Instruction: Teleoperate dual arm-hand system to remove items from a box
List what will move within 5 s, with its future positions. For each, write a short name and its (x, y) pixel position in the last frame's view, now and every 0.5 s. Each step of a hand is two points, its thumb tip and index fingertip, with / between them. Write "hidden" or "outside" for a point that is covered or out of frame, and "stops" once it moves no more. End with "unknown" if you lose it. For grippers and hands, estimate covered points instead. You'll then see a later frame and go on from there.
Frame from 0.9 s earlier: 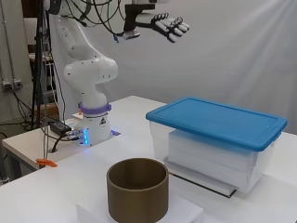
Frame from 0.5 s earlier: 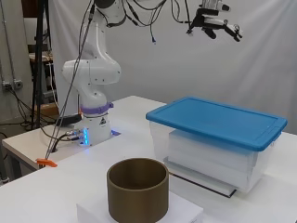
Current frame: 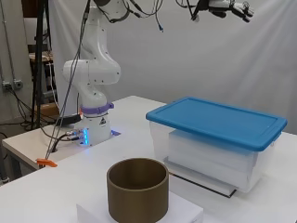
blue plastic lid: (216, 122) (216, 122) (216, 122) (216, 122) (216, 122) (216, 122) (227, 114) (261, 92) hidden hidden hidden
five-fingered robot hand: (225, 16)/(253, 13) (187, 28)/(208, 24) (159, 63)/(179, 56) (174, 85)/(201, 77) (167, 94)/(197, 85) (162, 100)/(193, 97) (178, 85)/(207, 87) (232, 51)/(251, 47) (238, 41)/(268, 31) (231, 54)/(262, 44) (221, 81)/(245, 76)

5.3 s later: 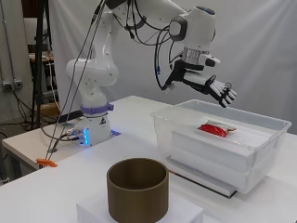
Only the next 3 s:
clear plastic box: (220, 144) (222, 143) (225, 142) stops
red snack packet: (216, 129) (215, 108) (214, 88) (196, 77) (160, 99) (167, 119) (143, 138)
five-fingered robot hand: (215, 97)/(235, 95) (212, 86)/(233, 86) (208, 75)/(230, 78) (190, 72)/(211, 77) (158, 95)/(177, 98) (164, 114)/(183, 116) (142, 132)/(156, 136)

